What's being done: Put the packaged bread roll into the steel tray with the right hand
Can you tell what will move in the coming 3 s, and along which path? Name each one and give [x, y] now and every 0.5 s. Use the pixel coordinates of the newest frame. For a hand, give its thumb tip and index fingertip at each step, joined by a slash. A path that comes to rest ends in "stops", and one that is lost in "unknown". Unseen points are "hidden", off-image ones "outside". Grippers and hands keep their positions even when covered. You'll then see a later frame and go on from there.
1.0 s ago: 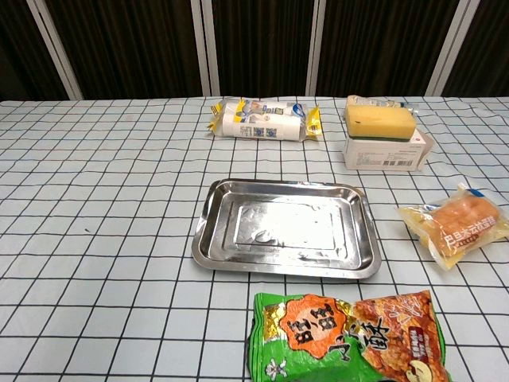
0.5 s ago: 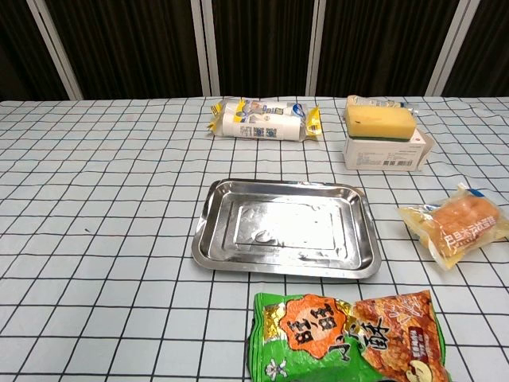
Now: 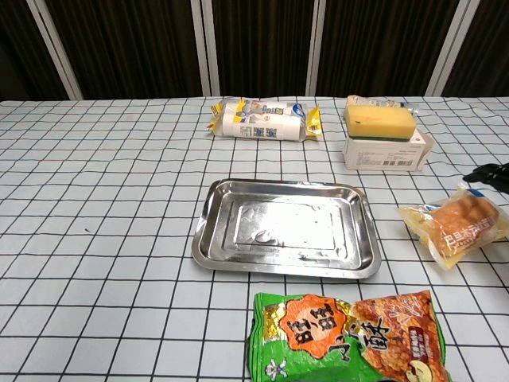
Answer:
packaged bread roll: [460, 225] [460, 225] [459, 224] [408, 203] [310, 205] [301, 211] [301, 211]
right robot hand: [507, 247]/[464, 178] [472, 252]/[429, 185] [462, 242]/[437, 201] [412, 220]/[387, 177] [314, 217]/[287, 172] [324, 215]/[279, 145] [417, 192]/[367, 108]

